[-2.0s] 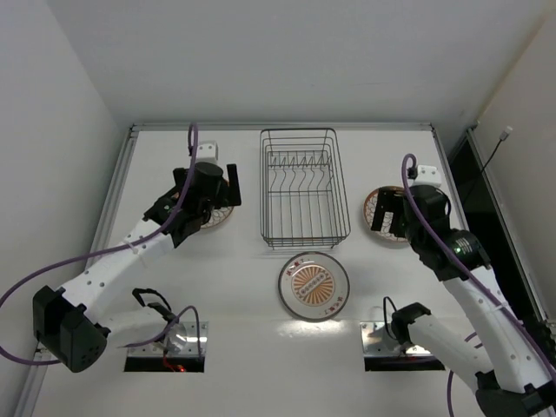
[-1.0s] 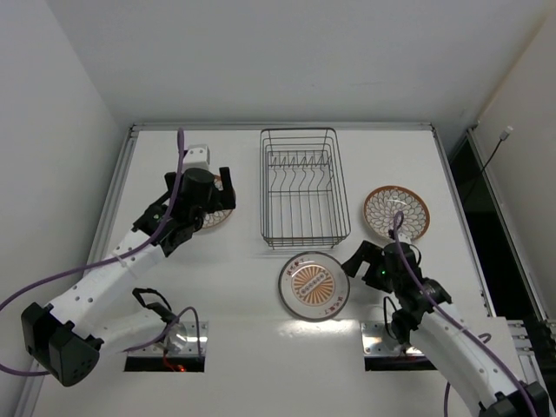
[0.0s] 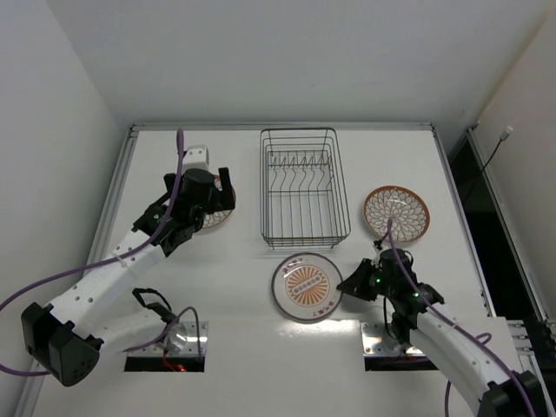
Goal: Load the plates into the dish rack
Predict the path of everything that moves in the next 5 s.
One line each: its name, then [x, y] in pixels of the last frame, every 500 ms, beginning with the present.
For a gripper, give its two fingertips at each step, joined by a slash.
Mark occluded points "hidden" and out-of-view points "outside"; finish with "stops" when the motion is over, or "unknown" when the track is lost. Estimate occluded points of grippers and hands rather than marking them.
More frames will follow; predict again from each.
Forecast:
orange sunburst plate: [307, 287] [334, 269] [367, 214] [352, 157] [338, 146] [332, 154] [328, 158] [323, 162] stops
right gripper: [337, 287]/[341, 289] [369, 269]/[372, 273] [396, 221]/[399, 227] [366, 164]/[370, 167] [335, 148]/[341, 147] [325, 154]/[331, 153] [321, 153]/[327, 152] [317, 154]/[326, 150] [293, 138]/[332, 130] [306, 123]/[348, 115] [315, 112]/[360, 107]

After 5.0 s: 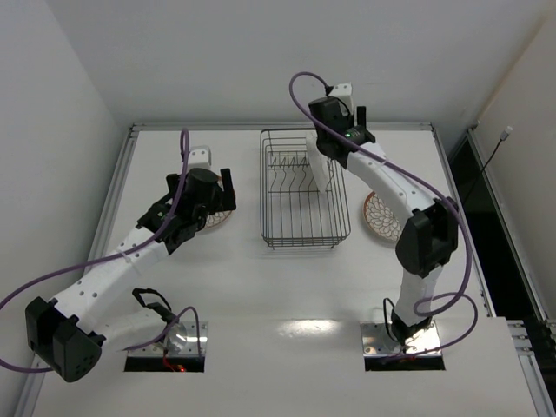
orange sunburst plate: [319, 162] [319, 162] [319, 162] [320, 161] [325, 161] [329, 161] stops
right gripper: [316, 111]/[361, 107] [302, 145]/[339, 105] [299, 151]/[334, 110] [299, 157]/[333, 117] [311, 155]/[345, 116] [330, 152]/[368, 119] [353, 156]/[398, 160] [389, 197]/[419, 215] [408, 235]/[422, 258] [400, 237]/[406, 258] [398, 232]/[401, 245]

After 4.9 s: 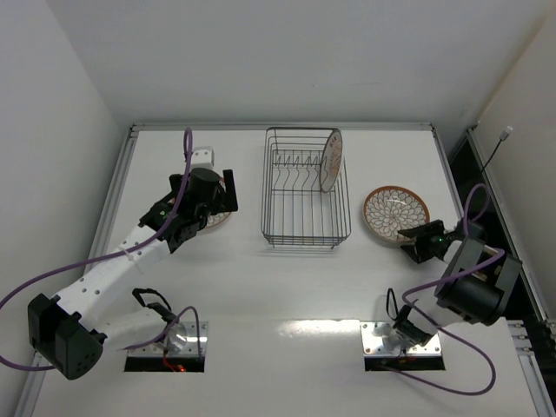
brown-rimmed floral plate: [396, 214] [402, 197] [426, 160] [357, 133] [316, 140] [317, 137] [322, 140] [317, 150] [316, 157] [317, 165] [319, 166]
right gripper: [398, 232]/[401, 248] [407, 222]/[409, 227] [435, 190]/[434, 196] [382, 150]/[381, 157] [325, 133]/[330, 134] [316, 126]/[322, 124] [327, 129]/[332, 125] [315, 139]/[319, 135] [313, 146]/[317, 143] [311, 146]/[316, 143] [301, 142]/[319, 131]

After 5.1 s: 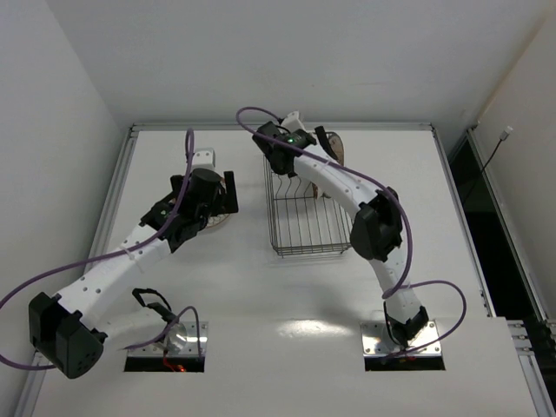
brown-rimmed floral plate: [203, 201] [203, 201] [203, 201] [203, 201] [201, 201] [189, 201] [219, 140] [255, 145] [272, 150] [289, 156] [295, 158]
left gripper: [175, 176]/[228, 172] [184, 192]/[233, 190] [207, 217]/[240, 223] [219, 215]/[240, 221] [214, 209]/[232, 215] [211, 200]/[217, 202] [228, 135]/[233, 131] [253, 137]/[258, 133] [266, 141]/[271, 137] [280, 145]/[283, 142] [289, 147]/[292, 144]
right gripper: [298, 142]/[320, 128] [309, 144]/[343, 139] [335, 194]/[348, 196] [351, 200]/[360, 204] [355, 203]/[363, 208] [369, 213]/[375, 217] [397, 242]/[402, 245] [401, 238]/[406, 239] [399, 237]/[404, 239] stops

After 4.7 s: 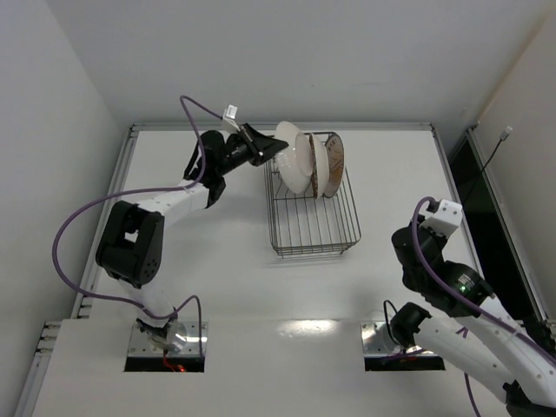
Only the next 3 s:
brown-rimmed floral plate: [294, 157] [296, 159] [299, 161] [304, 163] stops
left gripper: [285, 147]/[288, 143] [291, 147]/[295, 144] [297, 148]/[301, 144] [296, 155]/[318, 147] [291, 162]/[331, 150] [294, 135]/[338, 121] [224, 147]/[272, 142]
right gripper: [397, 236]/[402, 238] [396, 236]/[401, 238] [394, 236]/[400, 238] [394, 236]/[400, 238] [394, 236]/[400, 238] [386, 241]/[427, 253] [374, 239]/[428, 248]

